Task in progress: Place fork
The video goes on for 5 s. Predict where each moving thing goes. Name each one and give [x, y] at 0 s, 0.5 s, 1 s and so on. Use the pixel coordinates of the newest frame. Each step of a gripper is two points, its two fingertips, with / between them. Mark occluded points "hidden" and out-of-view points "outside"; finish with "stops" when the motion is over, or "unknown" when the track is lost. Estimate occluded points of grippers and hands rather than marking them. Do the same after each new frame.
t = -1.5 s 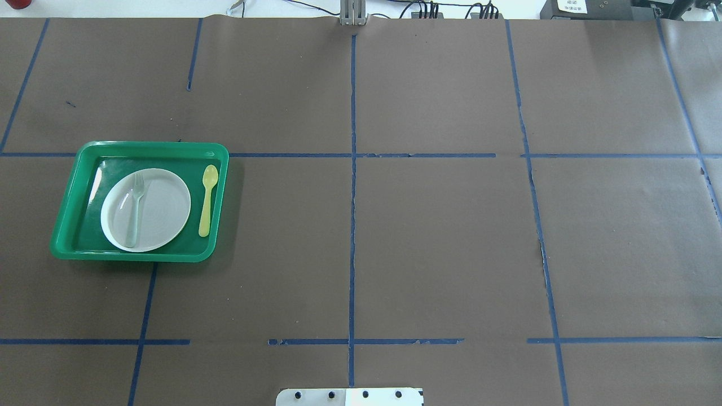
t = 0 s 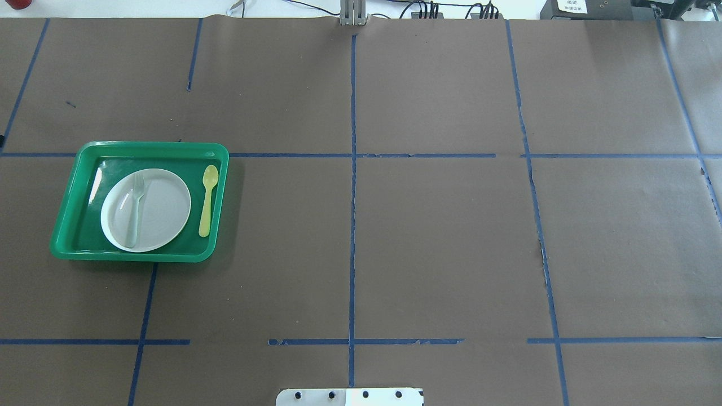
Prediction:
pale green plastic fork: [137, 210] [137, 210] [137, 210] [137, 210] [137, 210] [137, 210] [137, 210] [136, 208] [127, 203] [110, 197] [94, 191]
robot's left gripper: outside/[27, 148] [92, 177]/[131, 175] [112, 189]/[147, 187] [115, 198]/[147, 197] [117, 202]/[146, 201] [121, 204]/[145, 203] [125, 205]/[142, 205] [131, 205]/[137, 205] [123, 202]/[129, 202] [92, 192]/[98, 192] [81, 183]/[87, 184]

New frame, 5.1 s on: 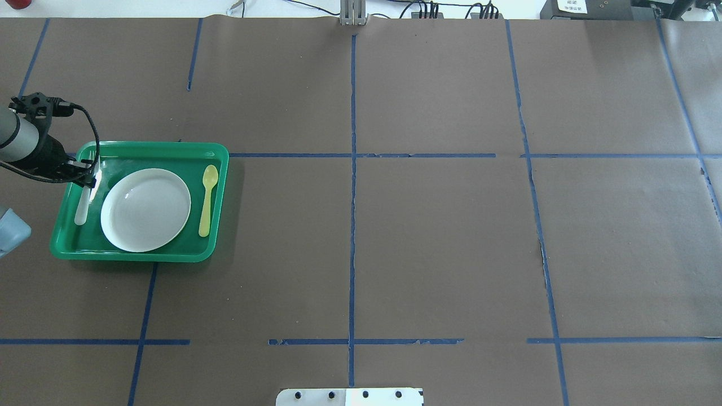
robot's left gripper: [83, 182]/[89, 182] [87, 180]/[93, 180] [77, 179]/[98, 181] [54, 163]/[83, 166] outside outside outside outside outside outside outside

